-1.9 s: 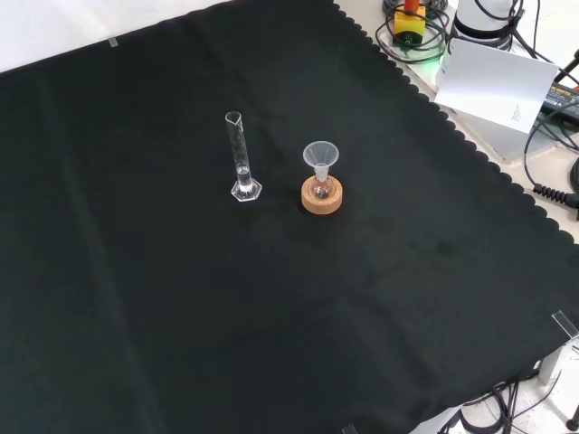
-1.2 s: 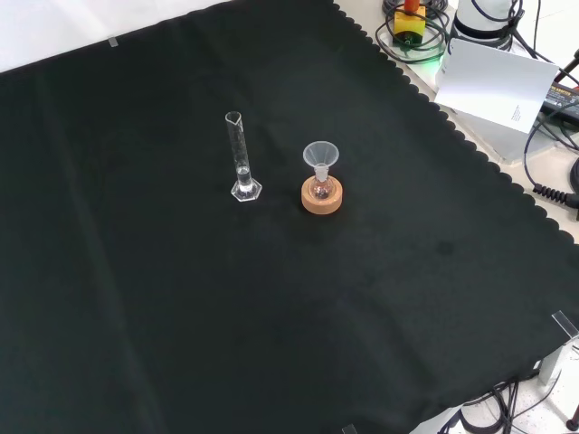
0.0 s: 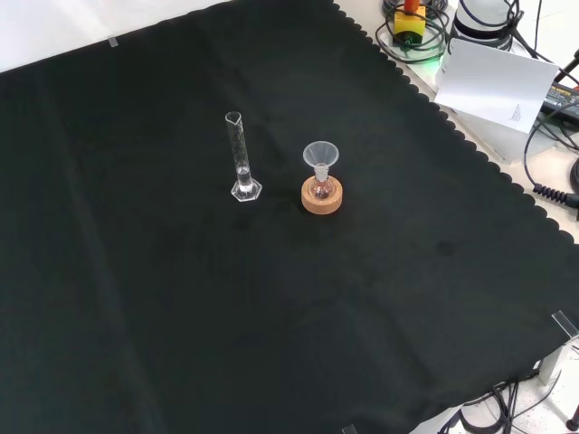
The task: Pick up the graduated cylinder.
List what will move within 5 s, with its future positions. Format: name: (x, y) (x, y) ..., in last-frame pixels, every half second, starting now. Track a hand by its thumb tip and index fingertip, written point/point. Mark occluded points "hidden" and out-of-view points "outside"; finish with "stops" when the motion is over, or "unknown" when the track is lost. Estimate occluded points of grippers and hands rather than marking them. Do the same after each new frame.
white and black robot hand: outside (242, 28)/(184, 21) (236, 54)/(178, 48) (236, 65)/(179, 59) (254, 99)/(196, 94) (261, 117)/(205, 116) (263, 129)/(210, 132) (261, 137)/(209, 141) (260, 143)/(211, 149) (259, 150)/(210, 158) (259, 150)/(211, 161)

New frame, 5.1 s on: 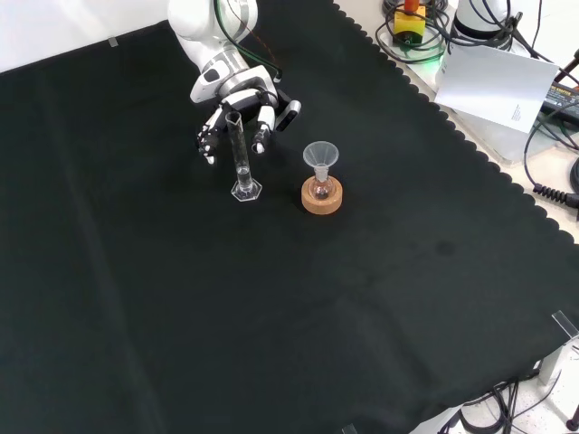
clear glass graduated cylinder: (241, 157) (241, 157) (241, 157) (241, 157) (241, 157) (241, 157) (240, 157) (240, 156) (239, 156) (238, 152) (235, 145)
white and black robot hand: (260, 150)/(212, 161) (260, 151)/(214, 162) (260, 153)/(217, 162) (259, 154)/(219, 162) (257, 155)/(220, 162) (256, 156)/(221, 161) (254, 156)/(223, 161) (252, 156)/(226, 160) (250, 156)/(228, 159) (250, 155)/(228, 156) (248, 149)/(226, 149)

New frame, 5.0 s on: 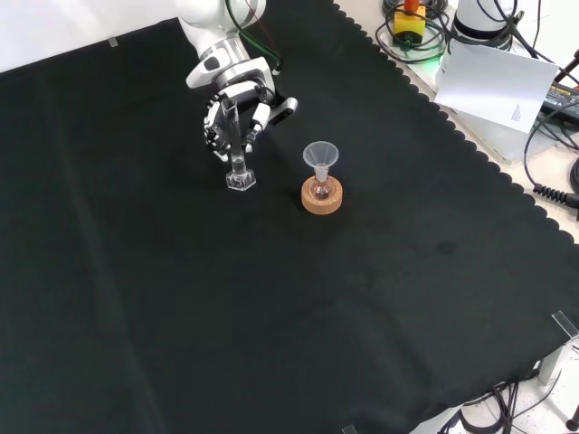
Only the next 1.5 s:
clear glass graduated cylinder: (235, 145) (233, 134) (233, 118) (242, 103)
white and black robot hand: (248, 149)/(226, 149) (246, 140)/(224, 139) (246, 125)/(223, 125) (256, 109)/(235, 110)

